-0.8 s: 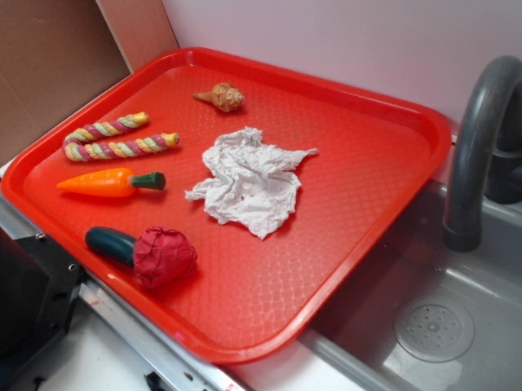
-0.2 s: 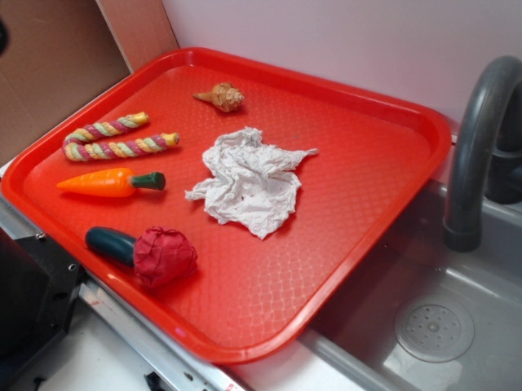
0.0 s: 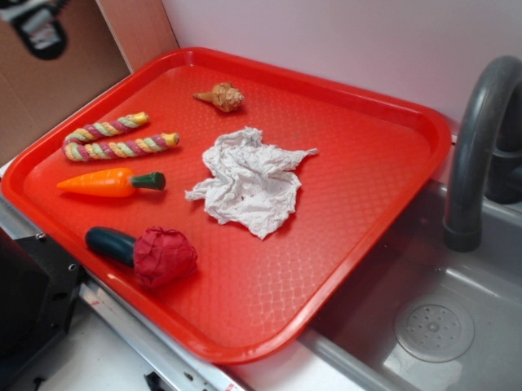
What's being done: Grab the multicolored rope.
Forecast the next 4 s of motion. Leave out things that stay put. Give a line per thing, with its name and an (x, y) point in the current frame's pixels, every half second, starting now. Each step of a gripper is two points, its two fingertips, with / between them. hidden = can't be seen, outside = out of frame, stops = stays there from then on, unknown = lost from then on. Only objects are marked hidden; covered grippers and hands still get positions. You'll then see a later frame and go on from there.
multicolored rope: (116, 140) (116, 140) (116, 140) (116, 140) (116, 140) (116, 140) (128, 124) (142, 105) (157, 87)
black robot gripper: (49, 55)/(59, 10) (83, 75)/(93, 34) (88, 103)/(104, 67) (106, 147)/(126, 111) (124, 161)/(144, 129) (130, 164)/(145, 140) (141, 128)/(147, 109) (155, 83)/(151, 68) (169, 38)/(156, 27)

